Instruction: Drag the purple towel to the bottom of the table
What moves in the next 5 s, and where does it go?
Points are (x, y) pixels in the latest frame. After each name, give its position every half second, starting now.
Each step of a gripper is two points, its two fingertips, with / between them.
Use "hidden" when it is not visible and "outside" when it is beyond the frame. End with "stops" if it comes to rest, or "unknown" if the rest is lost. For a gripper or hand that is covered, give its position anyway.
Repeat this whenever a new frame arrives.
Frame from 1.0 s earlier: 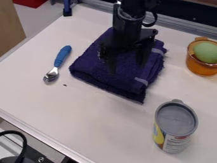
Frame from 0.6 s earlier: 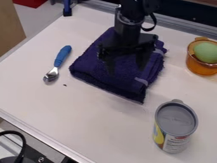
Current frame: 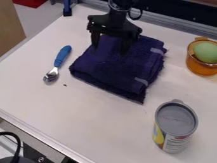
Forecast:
purple towel: (119, 64) (119, 64) (119, 64) (119, 64) (119, 63) (114, 70) (106, 83) (101, 102) (100, 115) (101, 118) (101, 117)
black robot gripper: (95, 50)/(123, 55) (103, 52)/(128, 59) (111, 55)/(136, 64) (115, 58)/(133, 64) (118, 61)/(129, 65) (115, 69)/(124, 72) (108, 81)/(117, 85) (104, 100)/(113, 104) (103, 113)/(112, 117) (102, 105)/(115, 110) (97, 89)/(119, 94)

